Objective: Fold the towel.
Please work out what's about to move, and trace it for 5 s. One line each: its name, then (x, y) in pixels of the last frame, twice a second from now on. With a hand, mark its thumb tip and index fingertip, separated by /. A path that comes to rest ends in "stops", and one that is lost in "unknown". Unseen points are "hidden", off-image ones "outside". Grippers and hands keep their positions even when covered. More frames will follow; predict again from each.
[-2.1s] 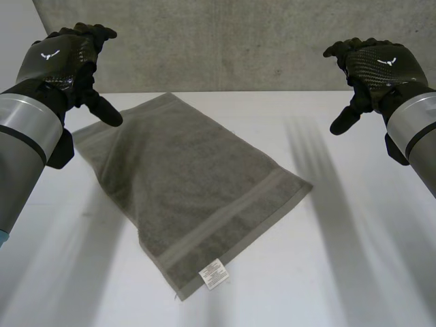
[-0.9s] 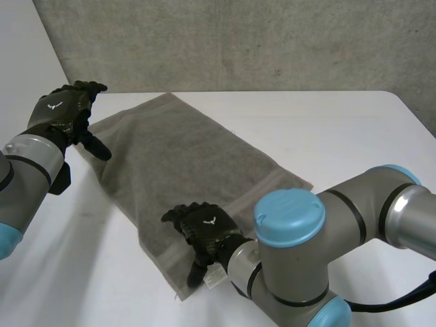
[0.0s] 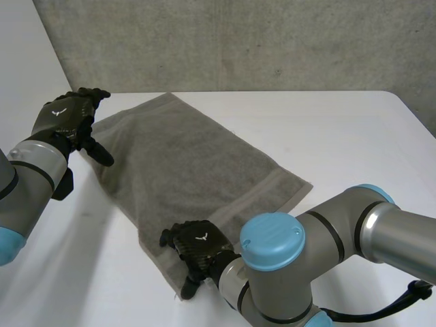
gray towel: (189, 184) (189, 182) (189, 181) (192, 174) (209, 166) (260, 177) stops
left hand: (110, 162)/(109, 94) (111, 163)/(110, 95) (112, 163)/(110, 95) (112, 164)/(111, 96) (115, 171)/(119, 106) (130, 197)/(151, 148) (153, 194)/(176, 156) (150, 199)/(171, 164) (150, 200)/(166, 172) (156, 195)/(175, 168) (157, 191)/(173, 169)
right hand: (185, 296)/(162, 245) (187, 282)/(176, 248) (197, 261)/(185, 239) (225, 235)/(214, 223) (302, 200)/(291, 190) (401, 196)/(390, 185) (395, 200)/(384, 189) (392, 202)/(382, 193) stops

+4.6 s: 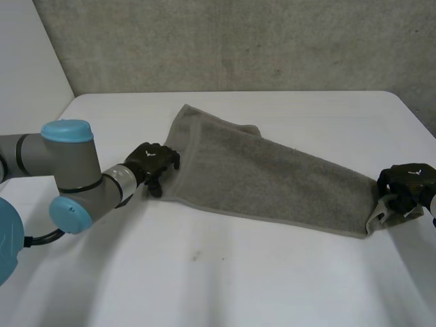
gray towel: (261, 178) (261, 178) (260, 178) (260, 178) (260, 178) (263, 177) (266, 176) (267, 178) (259, 196) (252, 119) (241, 136)
left hand: (157, 194)/(177, 168) (157, 190)/(172, 169) (157, 185)/(166, 171) (153, 195)/(174, 167) (154, 197)/(174, 170) (150, 188)/(168, 165) (146, 177)/(161, 159) (136, 166)/(149, 152) (104, 159)/(117, 145) (82, 80)/(93, 63) (95, 130)/(106, 114)
right hand: (391, 204)/(381, 195) (391, 204)/(381, 195) (391, 204)/(381, 195) (391, 204)/(380, 196) (390, 205)/(380, 197) (393, 201)/(382, 192) (396, 196)/(385, 187) (398, 188)/(387, 180) (401, 172)/(386, 165) (408, 81)/(395, 71) (380, 135)/(368, 126)

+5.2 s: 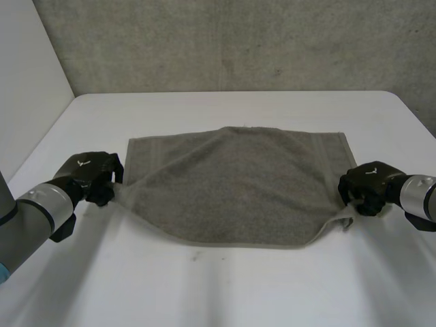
gray towel: (236, 185) (240, 183) (243, 180) (253, 187) (261, 197) (260, 192) (258, 186) (266, 185) (280, 187) (289, 189) (246, 190)
left hand: (108, 197)/(119, 183) (106, 182)/(116, 169) (104, 173)/(114, 161) (105, 208)/(116, 194) (99, 219)/(112, 203) (110, 195)/(124, 162) (120, 171)/(135, 121) (125, 172)/(141, 114) (127, 191)/(143, 130) (126, 200)/(143, 137) (125, 199)/(141, 135)
right hand: (359, 208)/(346, 202) (361, 219)/(345, 207) (365, 223)/(349, 209) (406, 215)/(392, 207) (415, 196)/(396, 178) (401, 177)/(382, 144) (387, 158)/(367, 109) (396, 160)/(381, 115) (421, 176)/(413, 148) outside (216, 180)/(198, 158)

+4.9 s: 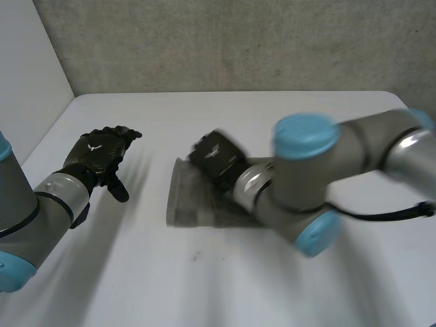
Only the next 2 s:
gray towel: (247, 189) (242, 194) (233, 195) (224, 196) (215, 197)
left hand: (125, 198)/(140, 135) (128, 200)/(144, 136) (147, 195)/(163, 131) (167, 191)/(181, 127) (186, 186)/(199, 123)
right hand: (206, 176)/(191, 161) (259, 198)/(225, 143) (257, 197)/(228, 141) (254, 197)/(232, 138) (252, 196)/(235, 136)

